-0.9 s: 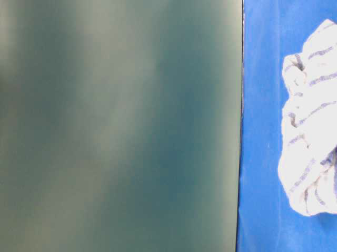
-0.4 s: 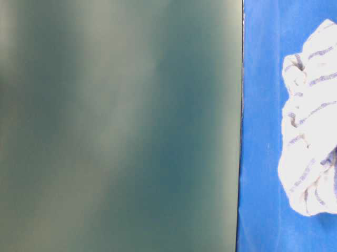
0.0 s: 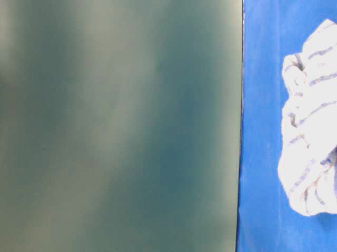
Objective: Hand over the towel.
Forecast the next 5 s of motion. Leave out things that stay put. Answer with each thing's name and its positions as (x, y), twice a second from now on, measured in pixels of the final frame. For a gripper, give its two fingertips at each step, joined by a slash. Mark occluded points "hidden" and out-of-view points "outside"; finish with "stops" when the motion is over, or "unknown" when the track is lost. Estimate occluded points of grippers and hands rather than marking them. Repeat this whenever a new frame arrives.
white towel with blue stripes: (313, 124) (313, 124) (316, 121) (271, 133) (240, 141) (227, 142) (215, 144) (205, 151) (197, 168) (185, 139) (143, 56)
left gripper: outside (269, 200)/(250, 198) (328, 196)/(310, 195) (216, 184)/(206, 181) (141, 176)/(137, 173) (117, 176)/(113, 173) (94, 175)/(90, 172) (81, 175)/(77, 172) (83, 176)/(79, 173) (90, 186)/(75, 189) outside
right gripper: outside outside outside outside outside outside outside (143, 140)/(140, 130) (159, 169)/(156, 160) (150, 138)/(148, 133) (99, 47)/(97, 43)

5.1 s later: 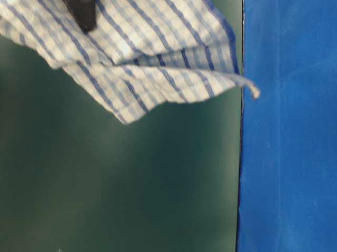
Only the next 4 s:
white towel with blue stripes: (136, 42) (177, 75) (255, 100) (298, 109) (298, 110) (296, 118) stops
right gripper: (90, 31)/(88, 28) (135, 71)/(134, 67) (248, 105)/(244, 102) (320, 119)/(314, 116) (329, 120)/(323, 117) (213, 108)/(208, 112) (87, 44)/(75, 39) (84, 30)/(71, 22) (78, 18)/(63, 9)

